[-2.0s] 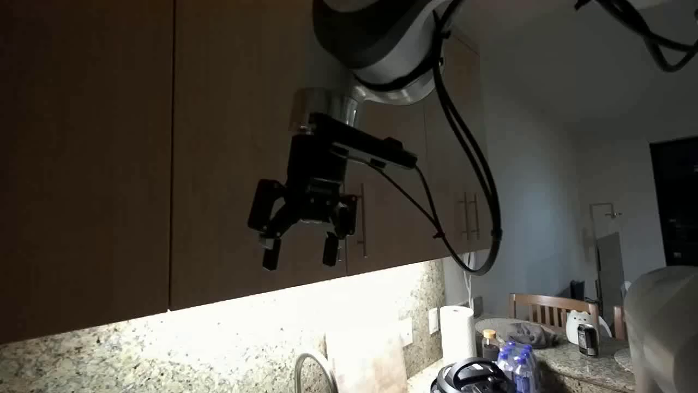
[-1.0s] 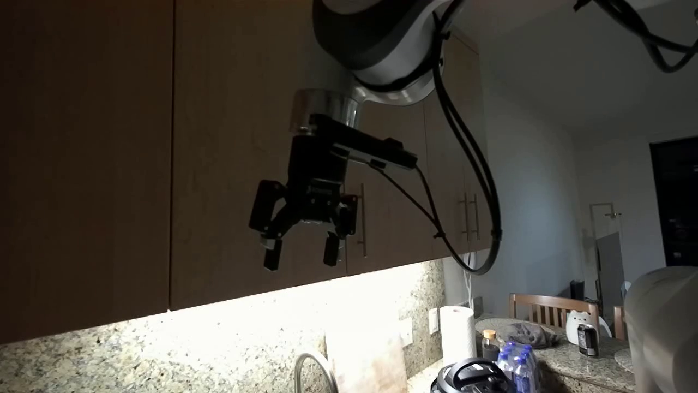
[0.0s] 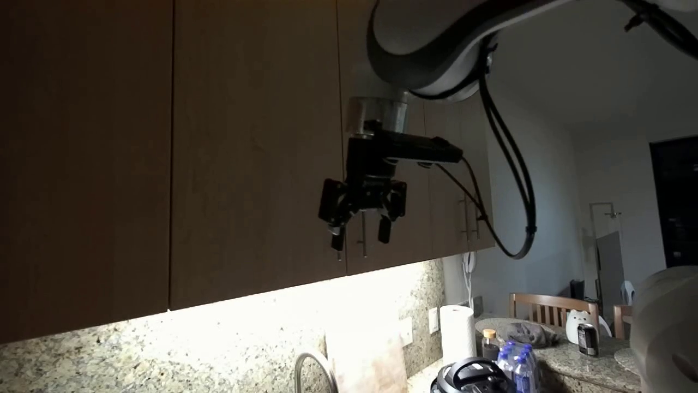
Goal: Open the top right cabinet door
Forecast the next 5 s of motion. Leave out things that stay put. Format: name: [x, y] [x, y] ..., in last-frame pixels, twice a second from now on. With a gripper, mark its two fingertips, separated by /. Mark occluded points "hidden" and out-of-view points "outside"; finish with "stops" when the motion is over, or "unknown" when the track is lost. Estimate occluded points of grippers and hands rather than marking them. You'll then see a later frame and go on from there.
gripper: [381, 241]/[338, 248] [435, 213]/[405, 222] [440, 209]/[412, 216] [440, 209]/[412, 216] [435, 201]/[407, 208] [414, 173]/[386, 178] [398, 170]/[371, 175] [393, 176]/[367, 181] [388, 180]/[360, 184] [395, 193]/[366, 198] [389, 205]/[360, 211]

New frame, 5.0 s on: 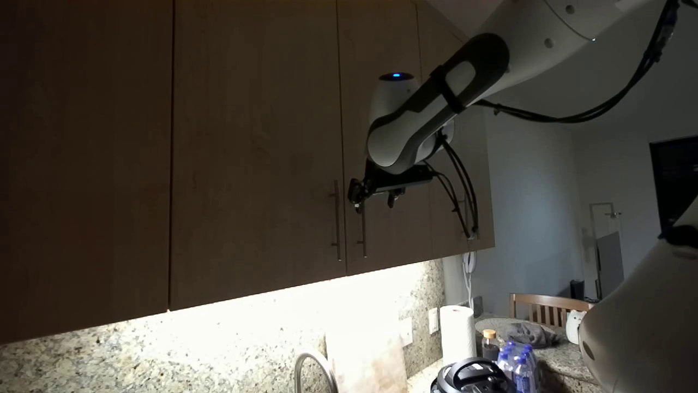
gripper: [389, 205]/[360, 211] [388, 204]/[359, 210] [389, 203]/[360, 209] [389, 204]/[361, 211] [389, 204]/[361, 211] [390, 204]/[362, 211] [391, 205]/[362, 211] [393, 208]/[364, 210] [398, 209]/[368, 209] [405, 210]/[374, 209] [410, 210]/[379, 208]

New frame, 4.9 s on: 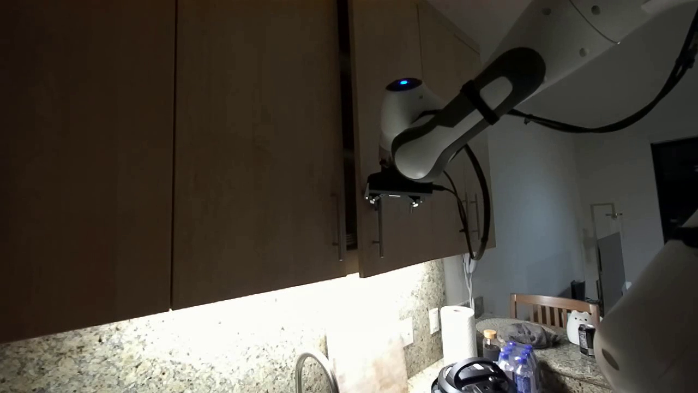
gripper: [410, 210]/[378, 208] [416, 211]/[384, 207] [420, 211]/[388, 207] [416, 211]/[383, 207] [412, 214]/[379, 211] [420, 214]/[388, 212] [400, 213]/[366, 212] [385, 202]/[353, 203] [385, 207]/[355, 209] [392, 208]/[362, 211] [392, 209]/[363, 211]

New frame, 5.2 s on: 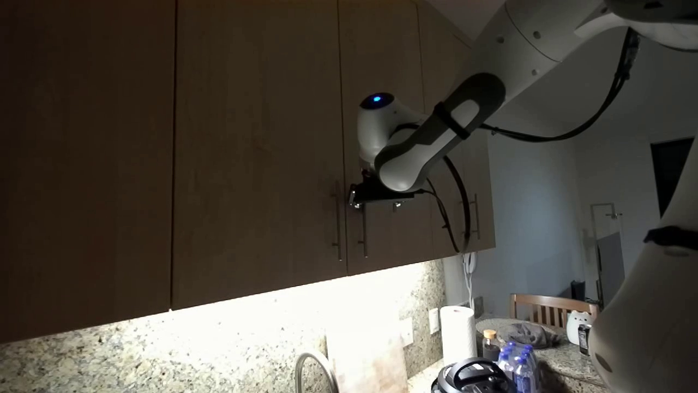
wooden cabinet door: [383, 130] [383, 130] [384, 130] [385, 130] [388, 130] [391, 130] [392, 130] [394, 130] [397, 130] [404, 131] [411, 131]
gripper: [393, 209]/[363, 211] [394, 211]/[364, 211] [394, 213]/[365, 211] [396, 213]/[366, 211] [403, 214]/[373, 210] [410, 214]/[379, 209] [415, 214]/[383, 209] [416, 214]/[384, 209] [421, 214]/[389, 208] [436, 214]/[403, 207] [449, 214]/[416, 207]

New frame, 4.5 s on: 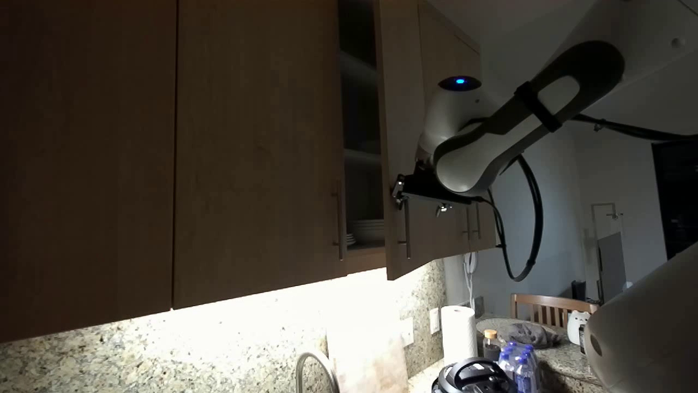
wooden cabinet door: [404, 131] [410, 131] [418, 131] [423, 131] [422, 131] [423, 131] [426, 131] [430, 131] [437, 132] [443, 132] [452, 132]
gripper: [435, 214]/[402, 207] [449, 214]/[415, 207] [461, 214]/[427, 207] [472, 214]/[438, 207] [467, 214]/[433, 207] [469, 215]/[435, 207] [472, 214]/[438, 206] [479, 214]/[445, 206] [488, 214]/[455, 206] [504, 213]/[472, 205] [519, 213]/[486, 203]

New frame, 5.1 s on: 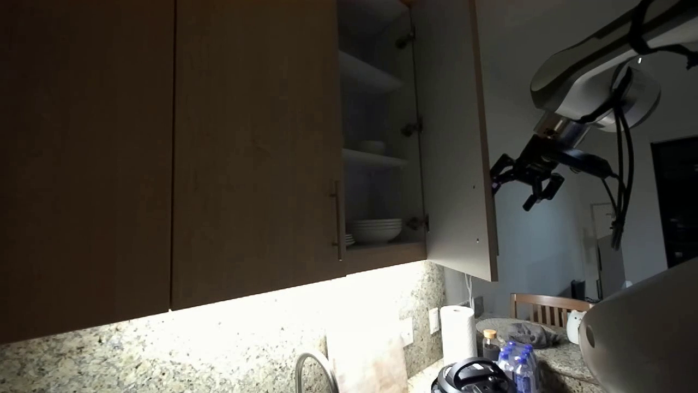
gripper: [524, 209]/[491, 198] [537, 195]/[503, 183] [538, 160]/[504, 149] [550, 144]/[514, 133] [562, 129]/[526, 119] [578, 120]/[539, 114] [594, 144]/[551, 147] [600, 159]/[561, 168] [585, 167]/[553, 178] [584, 167]/[552, 178] [581, 177]/[554, 188]

